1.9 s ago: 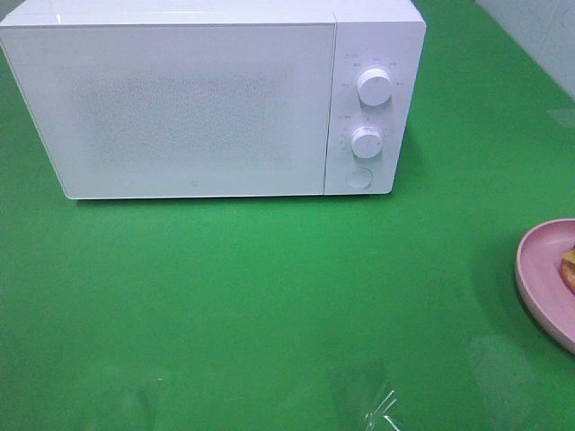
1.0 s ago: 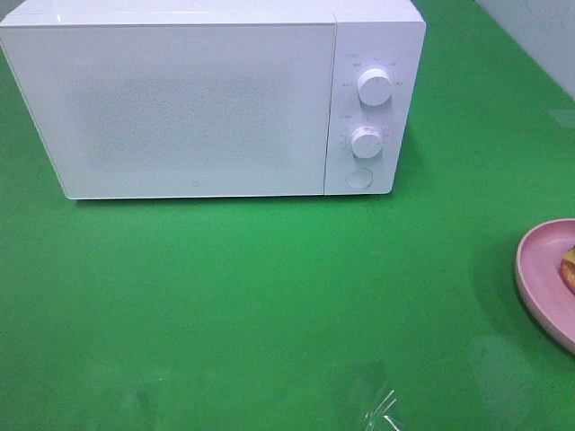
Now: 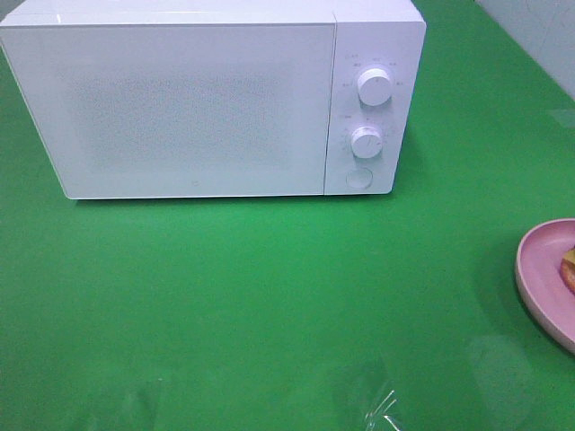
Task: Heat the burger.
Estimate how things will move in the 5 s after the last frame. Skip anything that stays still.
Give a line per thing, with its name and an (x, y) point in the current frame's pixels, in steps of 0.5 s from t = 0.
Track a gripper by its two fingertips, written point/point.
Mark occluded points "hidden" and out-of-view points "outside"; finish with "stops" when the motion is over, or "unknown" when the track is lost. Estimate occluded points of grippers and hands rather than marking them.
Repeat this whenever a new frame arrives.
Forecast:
black robot gripper: outside outside outside (520, 92)/(526, 98) (484, 118)/(490, 122) (443, 157)/(449, 160) (403, 187)/(409, 188) (392, 188)/(398, 191) (401, 182)/(405, 188) (404, 197)/(406, 204) (388, 212)/(390, 220)

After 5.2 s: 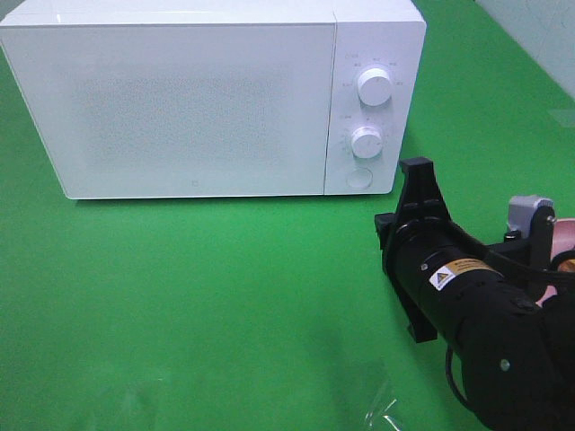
white microwave door: (182, 111) (182, 111) (182, 111) (182, 111) (182, 111) (182, 111) (182, 111) (180, 116) (154, 156) (108, 193) (72, 214)
black robot gripper: (379, 217)/(381, 225) (379, 196)/(381, 204) (373, 189)/(374, 196) (365, 182)/(367, 189) (359, 177)/(360, 183) (358, 175)/(359, 181) (356, 174)/(357, 180) (355, 173)/(355, 179) (353, 173)/(354, 180) (355, 174)/(356, 180) (360, 175)/(361, 182)

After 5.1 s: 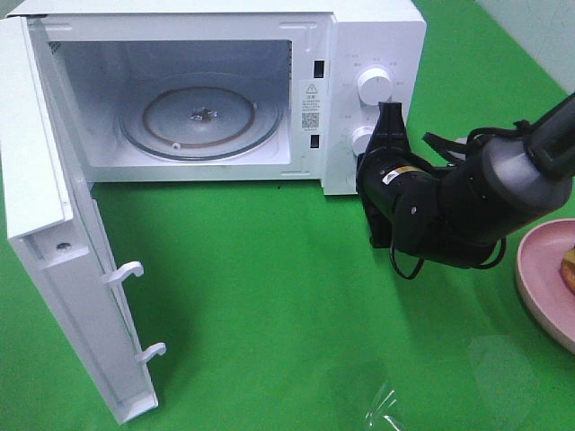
black robot gripper: (361, 175)/(362, 182) (364, 179)/(367, 185) (367, 182)/(371, 188) (379, 201)/(386, 206) (435, 260)/(453, 256) (499, 298)/(522, 274) (517, 304)/(542, 273) (522, 305)/(550, 270) (516, 309)/(555, 269) (493, 317)/(553, 272) (500, 318)/(552, 278)

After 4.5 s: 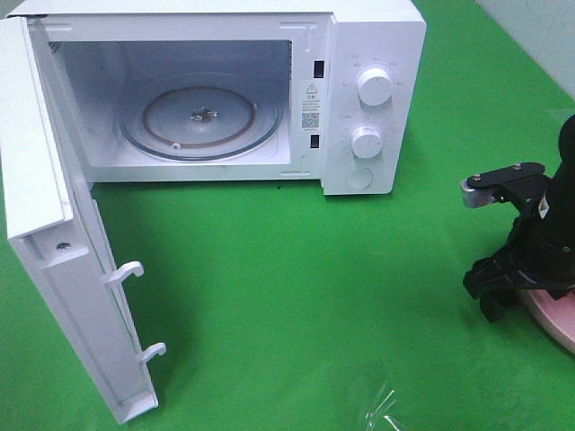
pink plate: (573, 289) (573, 289) (573, 288) (573, 287) (573, 281) (573, 278) (573, 276) (573, 274) (573, 268) (565, 272) (539, 270)
burger: hidden hidden hidden hidden hidden hidden hidden hidden (573, 230) (566, 232) (539, 233)
black robot gripper: (493, 317)/(553, 272) (500, 318)/(552, 278) (512, 314)/(547, 285) (526, 307)/(540, 292) (541, 305)/(550, 291) (547, 308)/(557, 293) (551, 309)/(561, 293) (559, 312)/(568, 294) (571, 309)/(573, 287) (567, 296)/(566, 271) (560, 283)/(563, 257)

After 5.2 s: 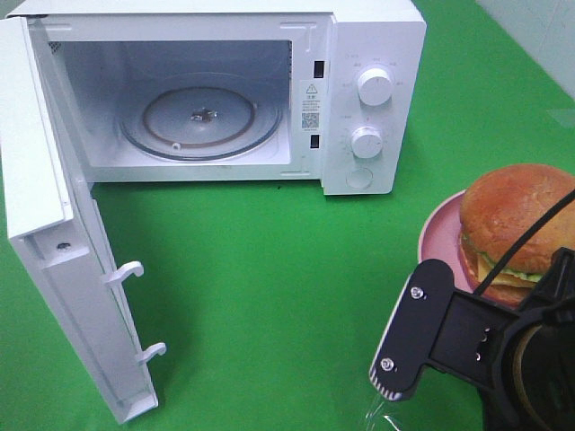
pink plate: (526, 267) (478, 258) (428, 238) (372, 246) (342, 250) (338, 244) (340, 231) (339, 229) (337, 212) (302, 196) (259, 182)
burger: (524, 233) (461, 225) (402, 210) (345, 216) (313, 222) (309, 217) (313, 206) (313, 204) (312, 185) (278, 170) (237, 158)
black robot gripper: (559, 278)/(564, 253) (510, 269)/(513, 244) (465, 254)/(466, 229) (419, 254)/(417, 231) (390, 248)/(388, 225) (389, 231)/(387, 208) (394, 208)/(392, 186) (396, 204)/(394, 181) (385, 184)/(383, 163) (344, 168)/(342, 148) (298, 155)/(296, 135)

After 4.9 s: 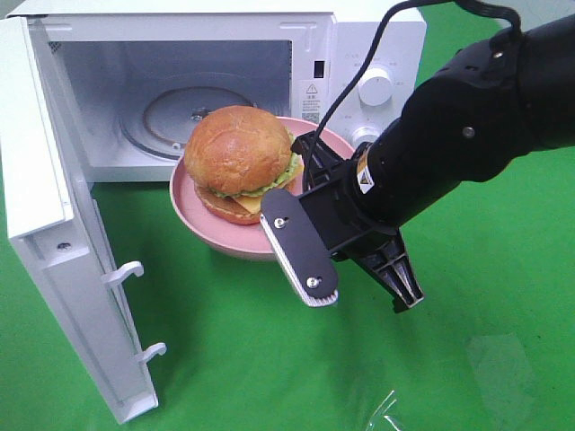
pink plate: (266, 188) (234, 162) (213, 157) (200, 150) (198, 140) (197, 128) (199, 123) (204, 121) (202, 121) stops
burger: (243, 163) (214, 135) (193, 130) (180, 122) (176, 111) (175, 99) (178, 93) (185, 93) (184, 94) stops
black robot gripper: (305, 160)/(303, 140) (271, 135)/(269, 116) (248, 129)/(246, 110) (230, 120)/(227, 102) (218, 109)/(216, 92) (210, 100)/(208, 84) (210, 97)/(209, 80) (214, 98)/(213, 80) (212, 101)/(211, 79) (210, 104)/(209, 78) (212, 118)/(212, 65)

